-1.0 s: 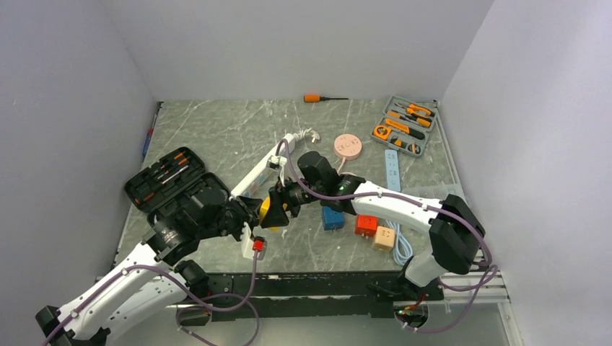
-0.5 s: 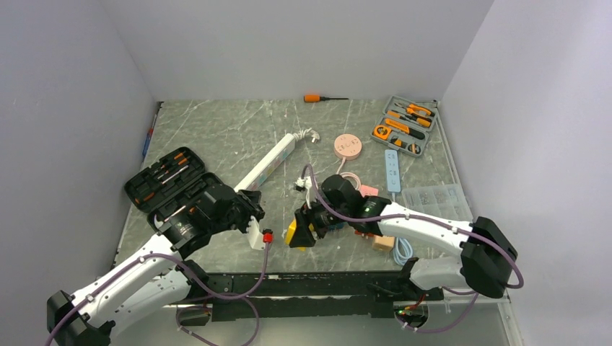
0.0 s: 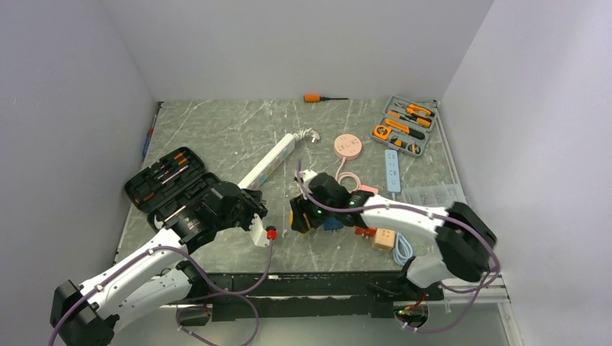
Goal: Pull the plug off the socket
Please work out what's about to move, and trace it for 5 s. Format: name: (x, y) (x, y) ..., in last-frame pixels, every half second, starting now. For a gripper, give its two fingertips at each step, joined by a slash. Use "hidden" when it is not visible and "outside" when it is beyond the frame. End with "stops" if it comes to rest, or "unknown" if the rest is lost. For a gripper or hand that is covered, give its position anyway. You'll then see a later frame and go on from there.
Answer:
yellow cube socket: (300, 219) (308, 208) stops
robot's left gripper: (261, 194)/(258, 201) (258, 201)/(256, 208) (266, 207)/(263, 215) (280, 218)/(277, 225) (285, 213)/(280, 235) (285, 150)/(292, 174) (195, 145)/(220, 152) (189, 175)/(215, 178) (190, 168)/(217, 172) stops
robot's right gripper: (293, 226)/(306, 218) (298, 210)/(315, 203) (290, 186)/(316, 179) (335, 191)/(363, 193) (349, 185)/(376, 190) (354, 180)/(382, 186) (385, 165)/(411, 177) (406, 173)/(430, 186) (405, 167)/(429, 179) (404, 165)/(430, 175) (399, 166)/(425, 174)

